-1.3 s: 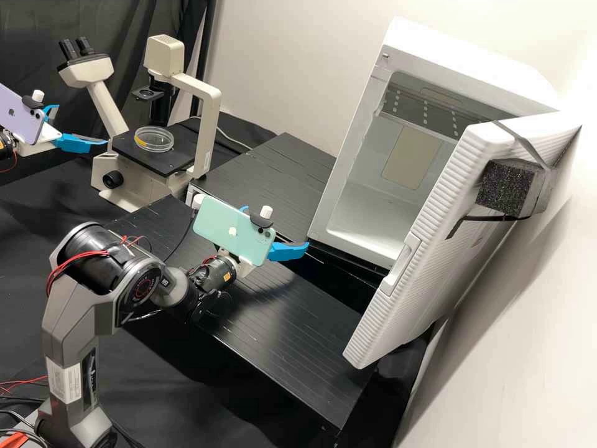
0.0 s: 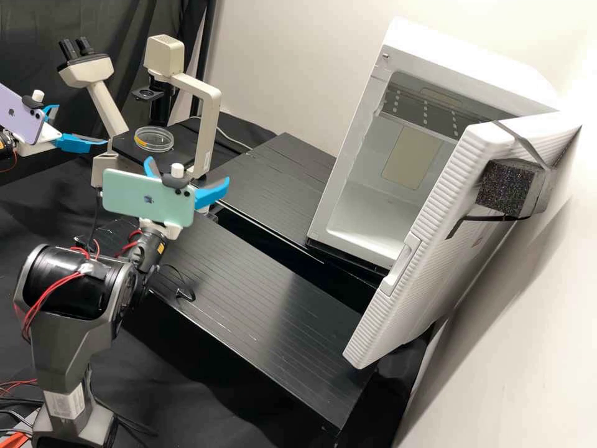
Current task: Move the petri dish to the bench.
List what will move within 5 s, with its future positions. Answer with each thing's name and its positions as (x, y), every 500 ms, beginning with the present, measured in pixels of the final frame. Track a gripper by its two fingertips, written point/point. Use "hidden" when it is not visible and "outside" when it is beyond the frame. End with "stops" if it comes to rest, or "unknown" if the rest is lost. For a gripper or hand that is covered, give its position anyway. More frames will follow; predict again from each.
robot's right gripper: (229, 185)/(143, 161) (195, 152)/(109, 135) (184, 141)/(103, 125) (188, 136)/(112, 122) (187, 138)/(114, 123) (182, 145)/(111, 124) (183, 150)/(115, 129) (186, 146)/(119, 129) (179, 143)/(136, 132) stops

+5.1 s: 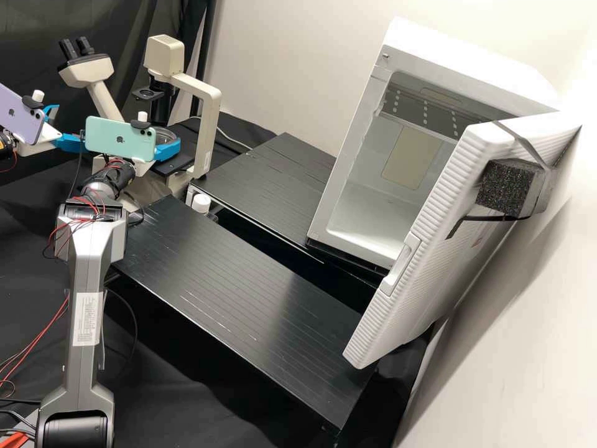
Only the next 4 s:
clear petri dish: (157, 140) (158, 146) (163, 144) (183, 161) (223, 219) (240, 257) (242, 264) stops
robot's right gripper: (178, 149)/(135, 138) (179, 151)/(134, 139) (185, 144)/(139, 130) (205, 160)/(156, 145) (245, 225)/(199, 203) (264, 273)/(220, 246) (270, 291)/(201, 248) (272, 294)/(203, 248) (279, 289)/(209, 236)

